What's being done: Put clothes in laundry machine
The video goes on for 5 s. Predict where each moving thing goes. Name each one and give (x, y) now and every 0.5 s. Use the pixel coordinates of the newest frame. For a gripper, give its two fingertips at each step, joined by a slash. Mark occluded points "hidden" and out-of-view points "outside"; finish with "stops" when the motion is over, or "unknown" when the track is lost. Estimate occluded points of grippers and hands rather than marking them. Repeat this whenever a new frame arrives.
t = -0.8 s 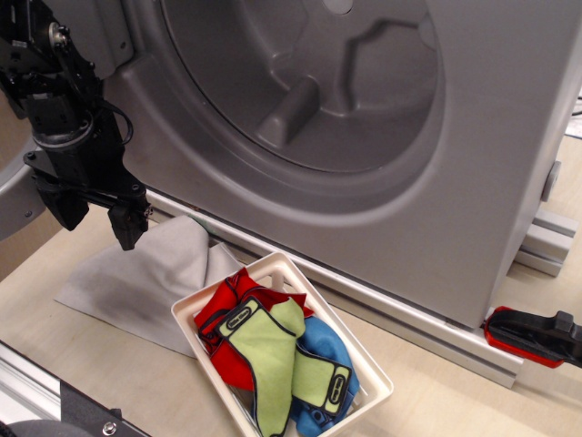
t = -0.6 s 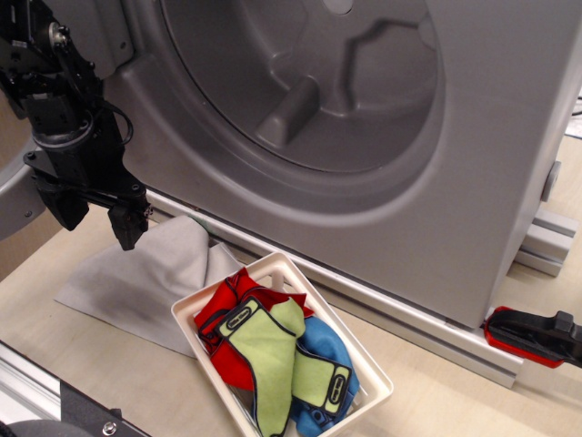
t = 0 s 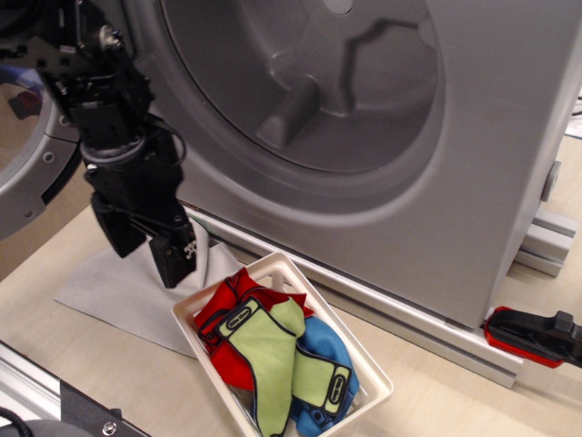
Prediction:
red cloth: (238, 326) (238, 326) (238, 327) (245, 335) (252, 339) (257, 334) (254, 294) (225, 209) (219, 131) (236, 85) (285, 77)
green sock: (266, 362) (266, 362) (266, 364) (271, 375) (274, 386) (273, 387) (266, 356) (245, 275) (248, 189) (269, 138) (313, 126)
green sock: (308, 359) (308, 359) (308, 359) (309, 360) (310, 363) (306, 359) (294, 320) (260, 231) (256, 142) (274, 90) (325, 83)
blue cloth: (318, 375) (318, 375) (318, 375) (318, 375) (320, 375) (321, 371) (321, 332) (295, 236) (291, 147) (307, 93) (351, 84)
black gripper: (124, 256)/(171, 287) (170, 263)/(215, 294) (192, 297)/(236, 333) (211, 332)/(256, 371) (225, 354)/(258, 384) (231, 363)/(252, 382) (224, 331)/(241, 347) (195, 254)/(212, 267) (198, 175)/(215, 186) (221, 129)/(238, 138) (272, 118)/(287, 127)

